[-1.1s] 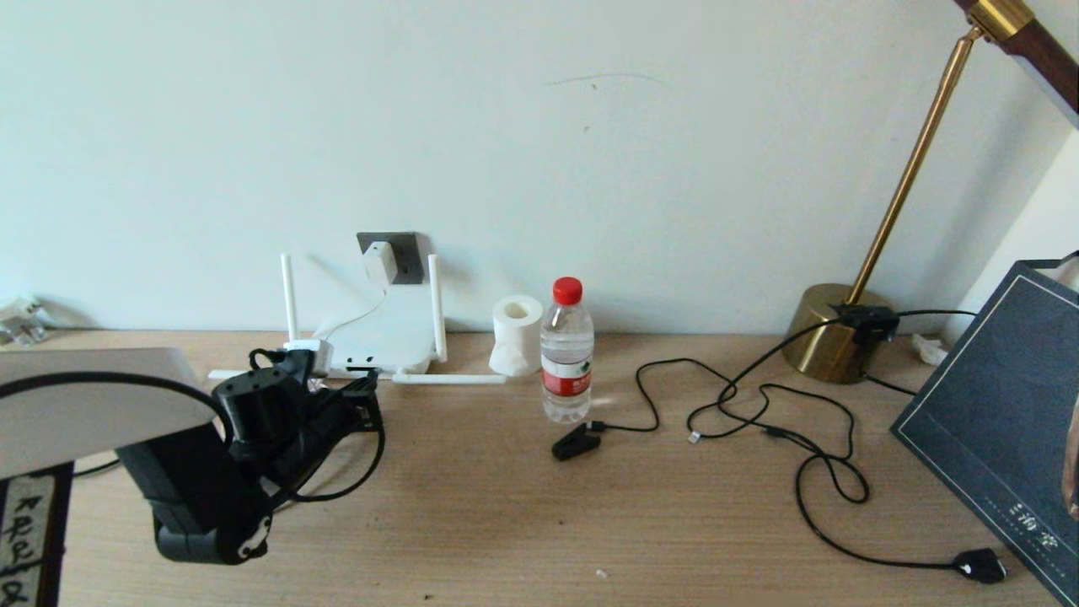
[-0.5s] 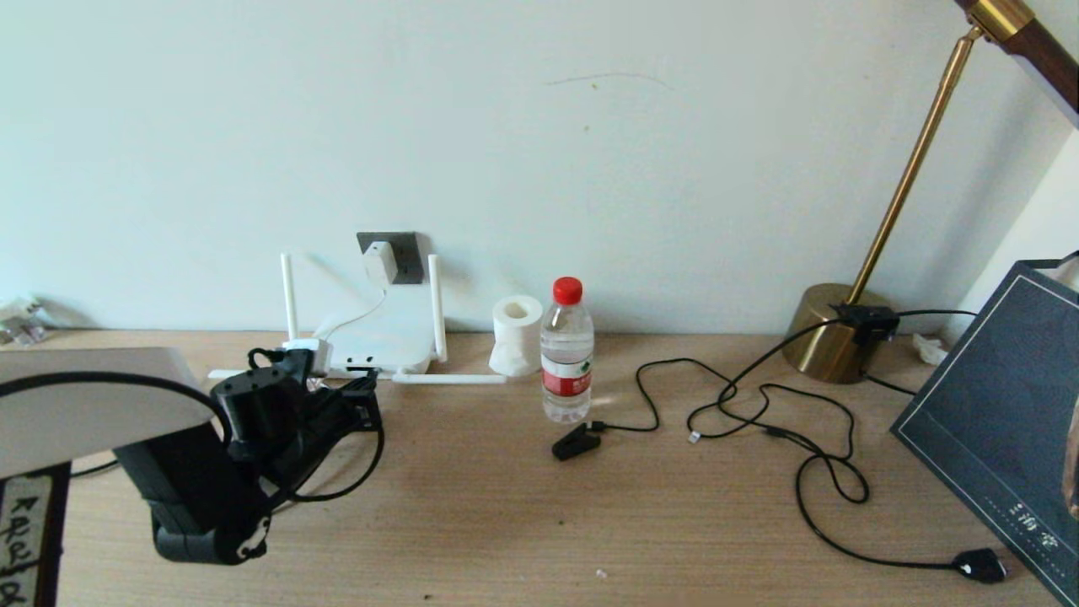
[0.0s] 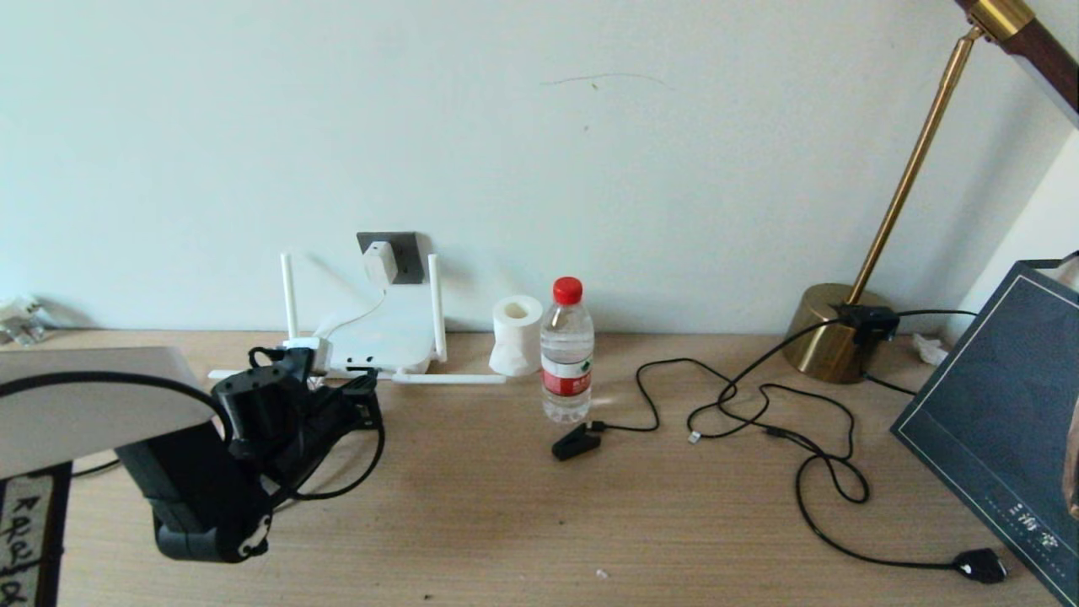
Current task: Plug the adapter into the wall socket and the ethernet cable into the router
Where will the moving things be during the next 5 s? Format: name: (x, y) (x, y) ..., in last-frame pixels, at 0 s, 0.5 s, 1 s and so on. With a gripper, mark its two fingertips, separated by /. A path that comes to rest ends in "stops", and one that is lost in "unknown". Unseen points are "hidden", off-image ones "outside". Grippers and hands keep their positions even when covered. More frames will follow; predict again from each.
robot's left gripper: (366, 379)/(369, 379) (366, 379)/(370, 379) (367, 378)/(371, 378) (367, 375)/(371, 376) (369, 375)/(373, 375) (371, 374)/(374, 374) (372, 374)/(375, 374) (360, 372)/(384, 373) (346, 373)/(394, 375) (338, 375)/(399, 378) (321, 358)/(370, 364)

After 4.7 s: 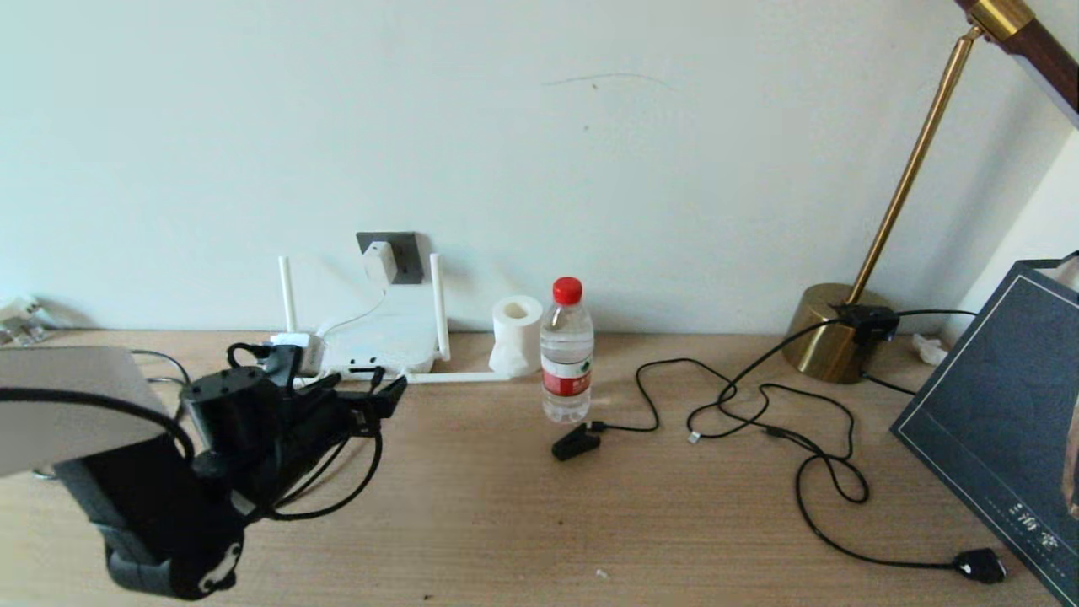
robot's left gripper: (336, 375)/(401, 381) (289, 345)/(322, 349) (212, 518)/(215, 519) outside outside outside stops

